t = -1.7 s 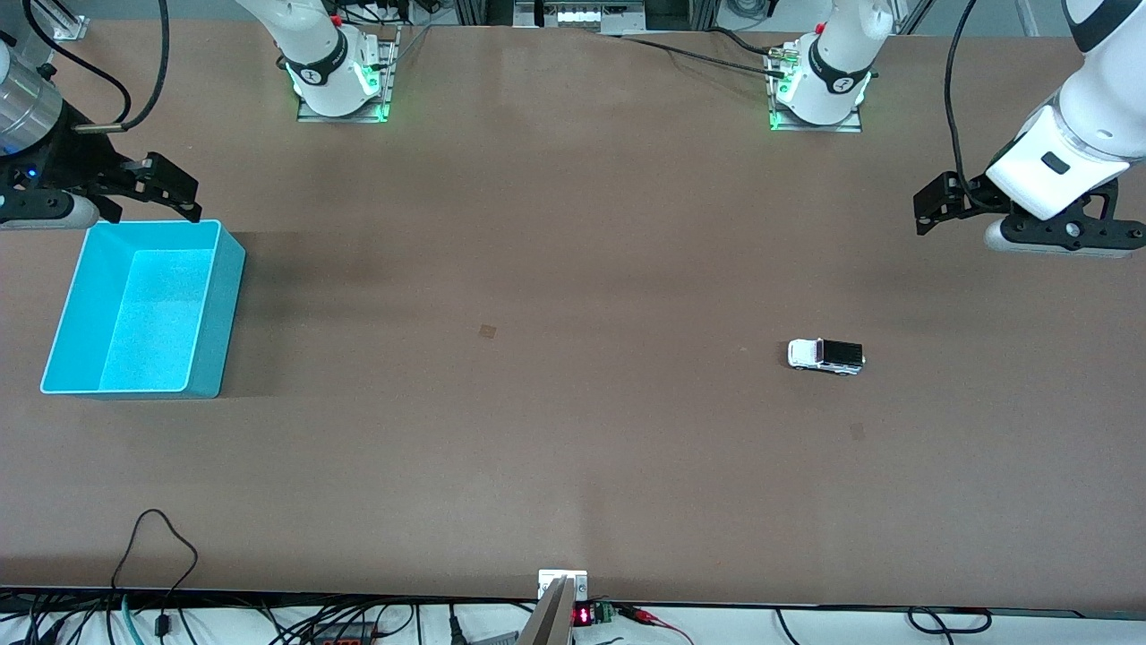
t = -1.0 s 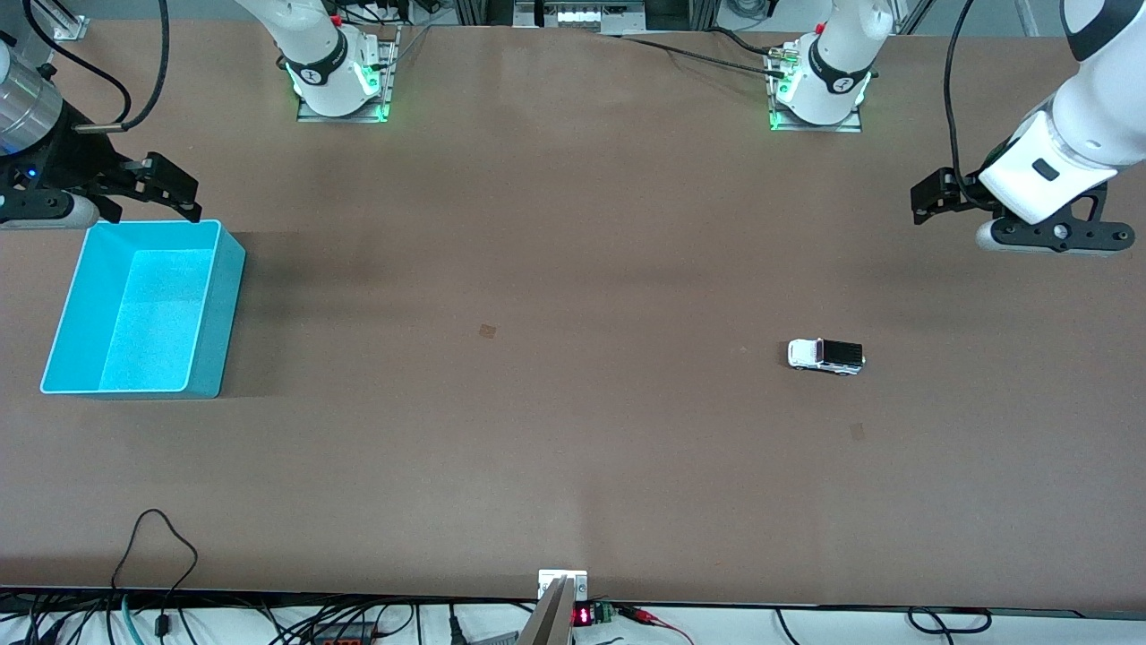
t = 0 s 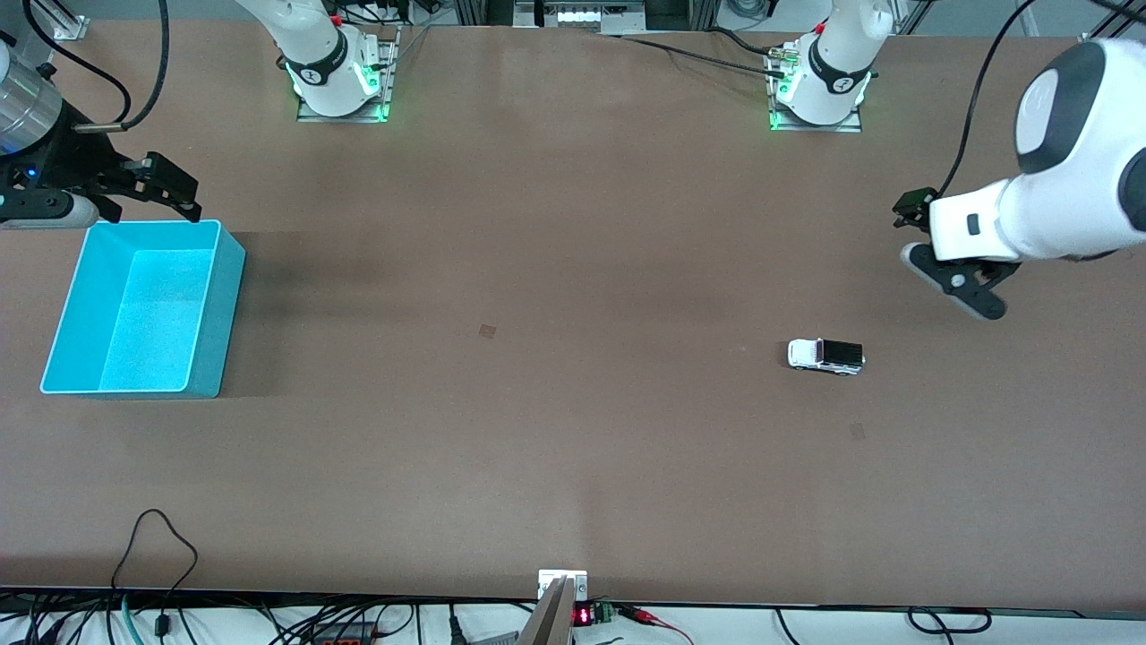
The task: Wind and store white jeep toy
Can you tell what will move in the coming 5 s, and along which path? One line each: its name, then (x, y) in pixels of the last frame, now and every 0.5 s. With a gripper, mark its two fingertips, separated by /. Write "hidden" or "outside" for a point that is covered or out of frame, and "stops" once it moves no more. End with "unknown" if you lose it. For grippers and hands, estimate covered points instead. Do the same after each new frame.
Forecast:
white toy jeep with black roof: (825, 357) (825, 357) (825, 357) (825, 357) (826, 357) (829, 357) (848, 358) (892, 356) (912, 354) stops
robot's left gripper: (902, 221)/(954, 257) (880, 286)/(900, 337) (854, 310)/(861, 358) (838, 326)/(842, 371) (833, 334)/(835, 372) (837, 343)/(839, 367) (854, 343)/(857, 366) (904, 341)/(907, 364) (931, 342)/(933, 365) (941, 342)/(944, 365) (937, 322)/(942, 366)

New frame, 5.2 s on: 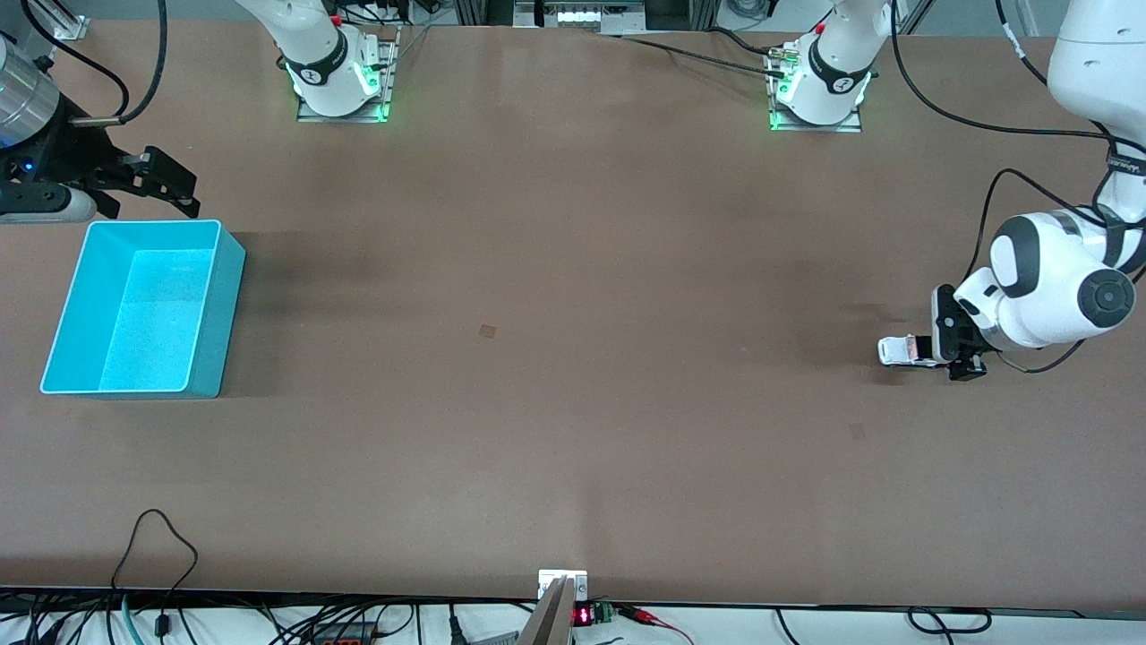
white toy jeep with black roof: (917, 353) (843, 350) (762, 347) (643, 344) (521, 340) (415, 337) (323, 334) (278, 332) (270, 331) stops
robot's left gripper: (938, 318)/(941, 364) (953, 306)/(960, 357) (940, 287)/(965, 335) (942, 260)/(993, 294) (963, 251)/(1032, 256) (982, 242)/(1050, 239) (966, 222)/(1034, 220) (950, 212)/(1019, 214) (945, 210)/(1014, 212) stops
robot's right gripper: (116, 212)/(189, 212) (116, 212)/(189, 212) (117, 212)/(190, 212) (117, 212)/(190, 211) (117, 212)/(191, 211) (119, 212)/(192, 211) (132, 210)/(203, 208) (183, 255)/(237, 222) (232, 320)/(257, 272) (251, 355)/(267, 309) (261, 356)/(277, 312)

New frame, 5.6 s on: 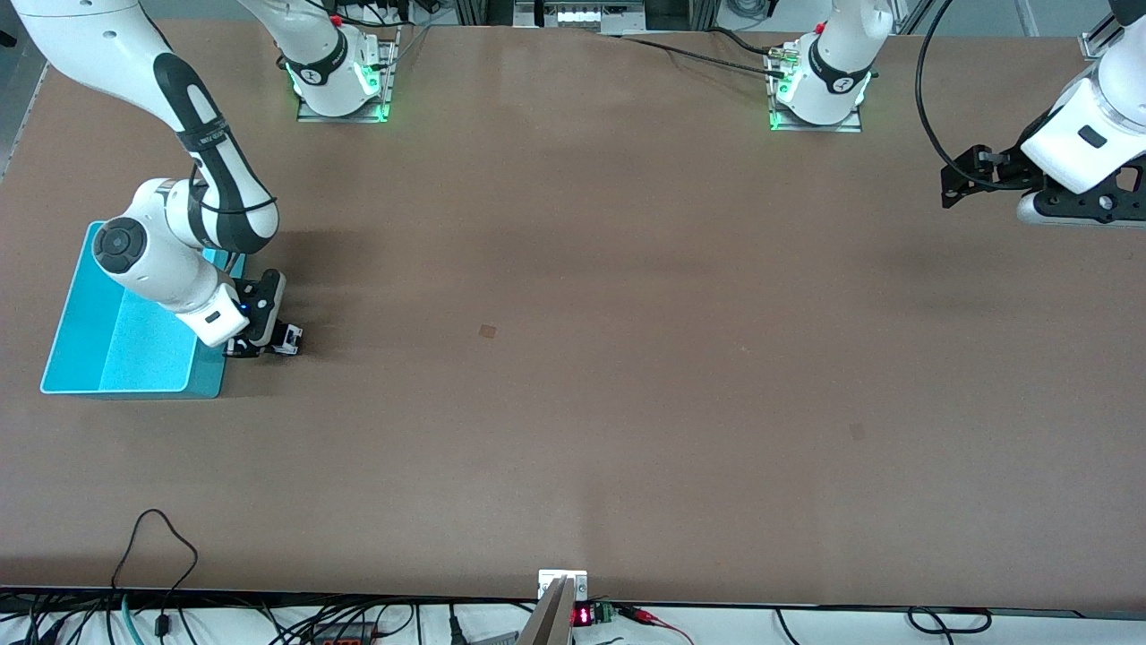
white toy jeep with black roof: (265, 337) (236, 327) (207, 318) (177, 308) (141, 283) (150, 281) (161, 285) (172, 288) stops
robot's right gripper: (265, 348)/(272, 325) (243, 355)/(253, 331) (211, 356)/(230, 333) (156, 322)/(185, 310) (117, 292)/(146, 290) (125, 289)/(151, 288) (152, 294)/(176, 293) (150, 295)/(178, 294) (120, 296)/(171, 292) (88, 295)/(148, 285) (107, 270)/(168, 267)

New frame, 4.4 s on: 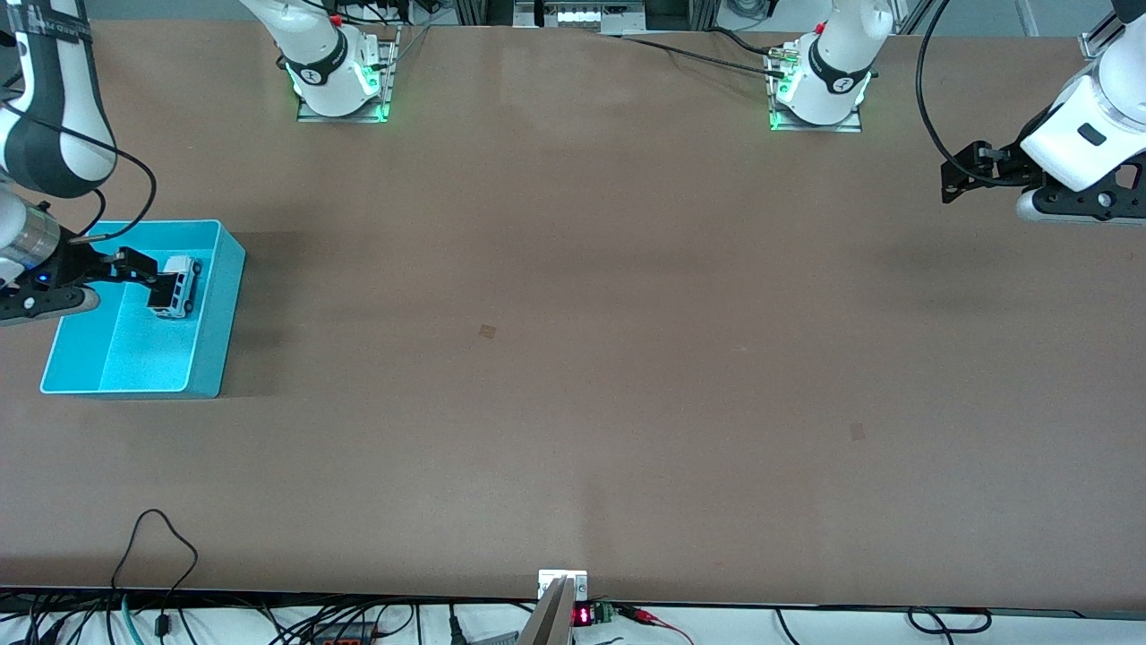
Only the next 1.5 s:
robot's right gripper: (93, 295)/(153, 285) (103, 277)/(164, 272) (102, 245)/(169, 244) (91, 210)/(163, 209)

